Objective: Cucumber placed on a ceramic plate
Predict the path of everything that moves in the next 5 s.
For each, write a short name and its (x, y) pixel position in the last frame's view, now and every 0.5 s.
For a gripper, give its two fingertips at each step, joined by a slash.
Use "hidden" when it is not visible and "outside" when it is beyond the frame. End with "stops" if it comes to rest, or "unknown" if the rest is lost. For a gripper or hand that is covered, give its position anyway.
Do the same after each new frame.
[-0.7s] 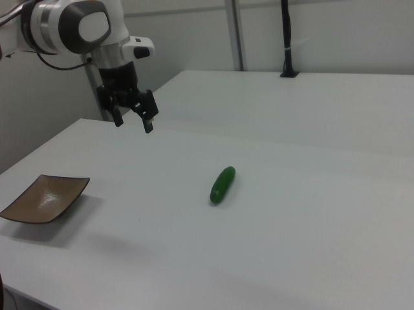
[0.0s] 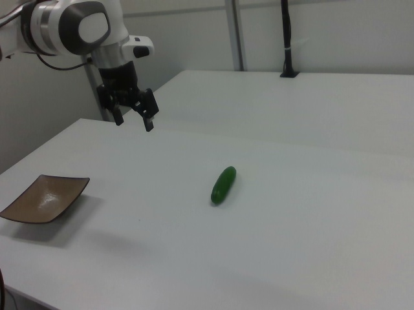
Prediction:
green cucumber: (224, 185) (224, 185) (225, 185) (226, 185) (227, 185) (227, 185) (223, 178) (217, 161) (192, 150) (150, 144) (109, 138)
gripper: (150, 130)/(123, 125) (169, 132)/(143, 127) (199, 135)/(174, 130) (219, 150)/(195, 145) (233, 169)/(209, 165) (245, 185)/(221, 182) (241, 188)/(230, 186) (240, 167)/(228, 166) (216, 142)/(204, 140) (180, 141)/(167, 139) (129, 139)/(116, 137)

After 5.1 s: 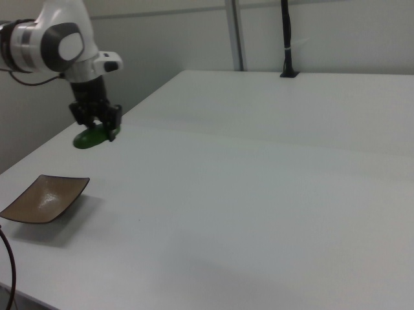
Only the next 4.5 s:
green cucumber: (96, 136) (65, 153) (41, 169) (46, 183) (51, 196) (51, 201) stops
gripper: (115, 140)/(102, 138) (72, 156)/(59, 155) (52, 175)/(40, 172) (54, 195)/(43, 193) (56, 198)/(40, 195) (58, 189)/(36, 184) (65, 160)/(44, 154) (93, 138)/(76, 129) (125, 140)/(104, 131) (161, 134)/(133, 129)

